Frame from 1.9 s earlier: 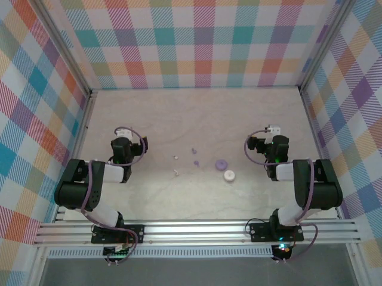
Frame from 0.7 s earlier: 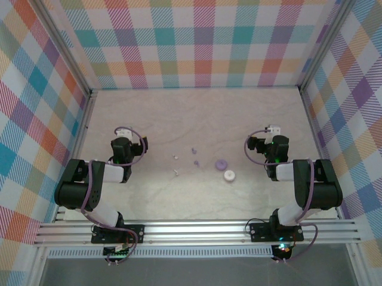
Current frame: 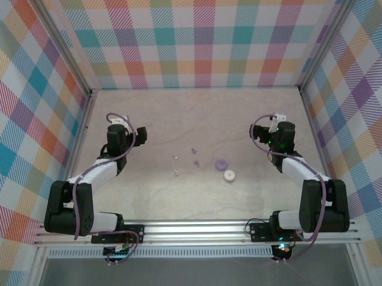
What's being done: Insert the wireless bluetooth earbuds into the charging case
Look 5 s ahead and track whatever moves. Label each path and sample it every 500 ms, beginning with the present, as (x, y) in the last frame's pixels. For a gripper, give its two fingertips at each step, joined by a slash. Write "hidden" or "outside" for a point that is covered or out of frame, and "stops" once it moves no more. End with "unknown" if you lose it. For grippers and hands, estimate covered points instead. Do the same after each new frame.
purple charging case: (221, 164) (221, 164) (221, 164) (222, 164) (222, 159) (220, 139) (220, 128) (219, 125) hidden hidden (209, 120)
robot's left gripper: (121, 132)/(140, 129) (157, 144)/(171, 143) (173, 155)/(186, 154) (172, 156)/(185, 155) (171, 152)/(185, 151) (187, 137)/(198, 140) (208, 126)/(215, 130) (217, 124)/(223, 129) (219, 124)/(222, 125) (218, 125)/(220, 126) (201, 118)/(203, 119)
robot's right gripper: (255, 126)/(274, 127) (225, 155)/(236, 157) (215, 165)/(229, 161) (215, 168)/(227, 164) (217, 165)/(225, 163) (216, 127)/(224, 132) (220, 118)/(224, 126) (216, 119)/(220, 127) (215, 118)/(219, 127) (210, 115)/(219, 129) (219, 106)/(222, 108)

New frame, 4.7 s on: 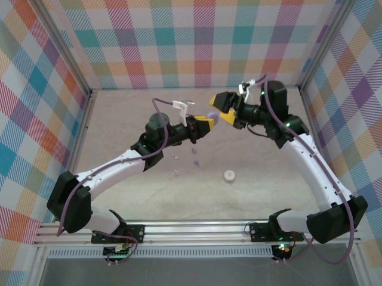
purple charging case: (212, 119) (206, 122) (202, 124) (200, 124) (199, 120) (201, 119) (201, 120) (199, 129) (196, 143) (193, 154) (191, 155)
robot's left gripper: (211, 120)/(213, 121) (203, 117)/(203, 119) (202, 127)/(202, 129) (201, 126)/(201, 128) (199, 123)/(202, 128) (198, 118)/(198, 122) (200, 121)/(200, 124) (200, 123)/(200, 124) (195, 138)/(196, 140) (191, 153)/(192, 156) (189, 158)/(189, 160)
robot's right gripper: (211, 103)/(221, 114) (219, 121)/(220, 119) (206, 132)/(206, 129) (204, 129)/(204, 129) (201, 125)/(202, 125) (204, 124)/(204, 123) (204, 125)/(205, 124) (204, 127)/(204, 124) (205, 129)/(208, 121) (198, 150)/(201, 142) (194, 159)/(197, 149)

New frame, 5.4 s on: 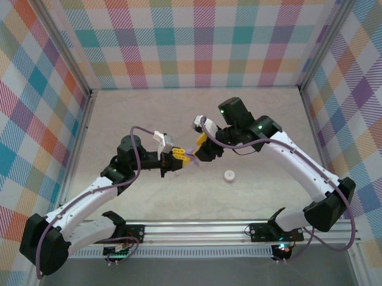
purple charging case: (190, 154) (190, 155) (181, 157) (174, 156) (172, 156) (174, 158) stops
robot's left gripper: (189, 157)/(190, 159) (189, 158)/(189, 160) (178, 161)/(179, 163) (173, 161)/(174, 164) (171, 160)/(172, 163) (172, 161)/(173, 164) stops
robot's right gripper: (194, 154)/(198, 144) (195, 143)/(201, 134) (201, 136)/(208, 132) (196, 149)/(201, 147) (193, 143)/(197, 143) (191, 151)/(195, 150) (191, 159)/(196, 157) (192, 162)/(197, 159) (192, 164)/(196, 162) (193, 164)/(196, 163) (191, 162)/(197, 159)

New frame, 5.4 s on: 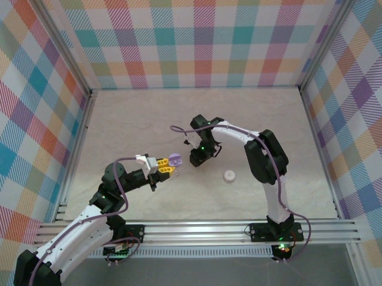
purple charging case: (175, 160) (175, 160) (175, 161) (175, 161) (175, 161) (177, 154) (180, 145) (177, 144) (171, 148) (165, 152) (162, 154)
purple earbud: hidden hidden hidden hidden hidden hidden (201, 155) (197, 158) (190, 163) (183, 168) hidden
robot's left gripper: (172, 164)/(174, 166) (172, 164)/(174, 166) (172, 164)/(174, 167) (172, 164)/(174, 167) (173, 164)/(174, 167) (172, 165)/(173, 167) (177, 151)/(178, 154) (179, 144)/(180, 146) (163, 153)/(165, 155) (161, 156)/(162, 158) (160, 159)/(162, 161)
robot's right gripper: (194, 166)/(199, 162) (192, 167)/(197, 163) (193, 167)/(198, 164) (193, 167)/(197, 163) (194, 167)/(197, 164) (196, 159)/(199, 157) (205, 128)/(211, 125) (204, 128)/(211, 124) (189, 151)/(194, 149) (187, 158)/(187, 158) (181, 159)/(187, 158)

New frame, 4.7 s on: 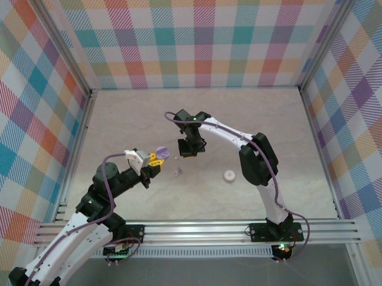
purple earbud: (180, 170) hidden hidden hidden (184, 160) stops
purple earbud: hidden hidden (194, 151) hidden hidden hidden (194, 151) (192, 155) (192, 158) stops
robot's right gripper: (187, 157)/(187, 157) (178, 163)/(182, 162) (178, 171)/(181, 170) (189, 162)/(194, 159) (185, 154)/(190, 153) (185, 152)/(189, 150) (191, 148)/(195, 147) (190, 157)/(194, 157) (183, 147)/(188, 147) (184, 153)/(185, 153) (190, 157)/(190, 157)

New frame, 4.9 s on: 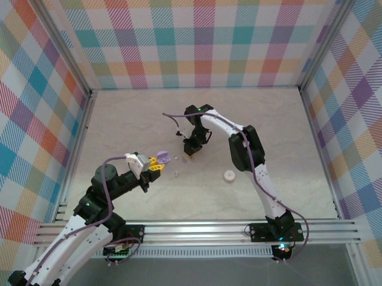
purple earbud: (193, 160) (195, 163) (195, 163) (195, 163) (195, 163) (195, 163) (195, 165) (194, 167) stops
robot's right gripper: (188, 157)/(189, 157) (197, 160)/(198, 159) (201, 154)/(207, 153) (192, 160)/(197, 161) (193, 158)/(197, 159) (194, 162)/(197, 162) (194, 163)/(199, 164) (194, 163)/(199, 165) (192, 166)/(197, 168) stops

